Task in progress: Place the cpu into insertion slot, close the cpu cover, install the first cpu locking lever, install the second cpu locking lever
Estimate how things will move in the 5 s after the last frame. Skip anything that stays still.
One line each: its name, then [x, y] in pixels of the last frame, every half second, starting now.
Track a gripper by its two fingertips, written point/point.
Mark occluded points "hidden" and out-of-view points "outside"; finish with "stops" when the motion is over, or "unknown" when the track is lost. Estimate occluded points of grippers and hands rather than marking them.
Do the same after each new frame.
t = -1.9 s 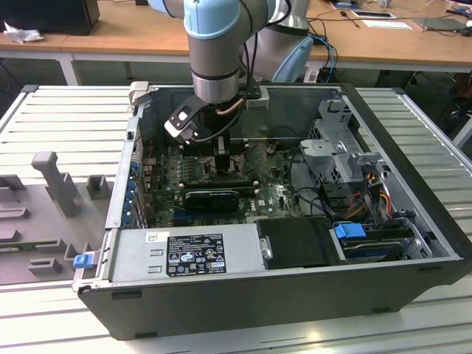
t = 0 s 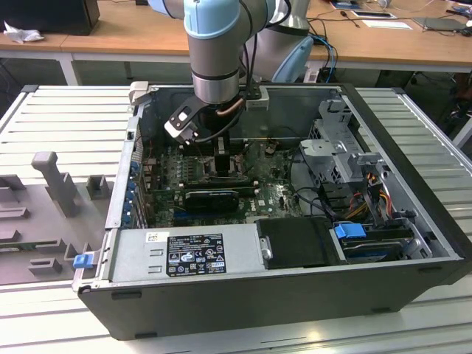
gripper: [223, 178]/[221, 161] [223, 178]/[222, 161] [223, 178]/[222, 161] [223, 177]/[222, 160] [223, 175]/[222, 158] [223, 169]/[223, 165] [223, 166]/[223, 166] [224, 164]/[224, 164] stops

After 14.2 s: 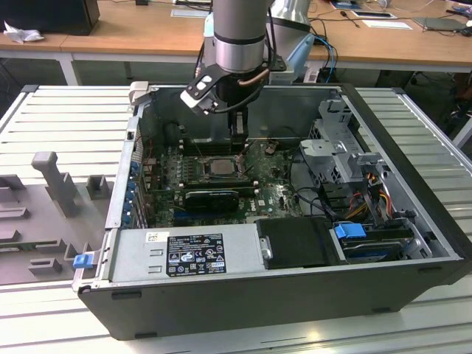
gripper: [236, 152]/[236, 151] [237, 150]/[237, 150] [241, 149]/[241, 149] [246, 149]/[246, 149] [249, 149]/[249, 149] [255, 149]/[255, 148] [258, 148]/[258, 148] [260, 147]/[260, 147] [265, 147]/[265, 147] [270, 147]/[270, 147] [273, 150]/[273, 150]

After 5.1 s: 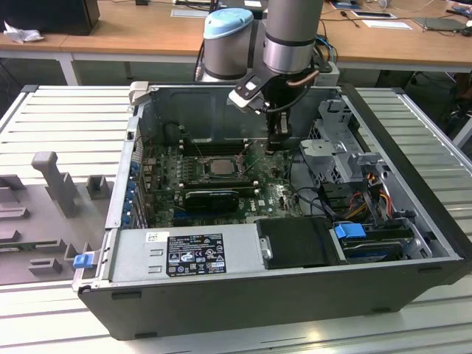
metal CPU socket cover: [250, 156] [249, 155] [247, 154] [245, 153] [239, 157] [232, 161] [226, 165] stops
gripper: [272, 151]/[272, 151] [266, 152]/[266, 151] [265, 152]/[265, 151] [263, 152]/[263, 151] [260, 152]/[260, 152] [253, 152]/[253, 152] [245, 152]/[245, 152] [238, 157]/[238, 157] [232, 161]/[232, 161] [230, 163]/[230, 163] [226, 163]/[226, 163]

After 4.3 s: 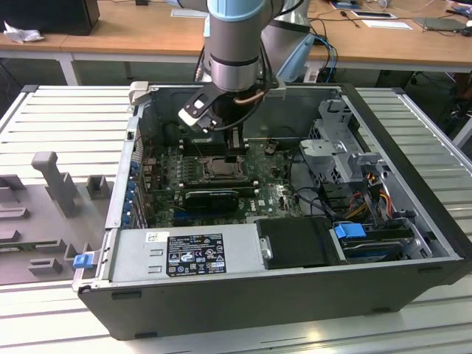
gripper: [231, 163]/[231, 162] [228, 163]/[228, 163] [224, 163]/[224, 163] [224, 162]/[224, 162] [224, 160]/[224, 160] [224, 160]/[224, 159] [224, 159]/[224, 159] [224, 159]/[224, 158] [224, 157]/[224, 157] [224, 155]/[224, 155] [224, 152]/[224, 152]

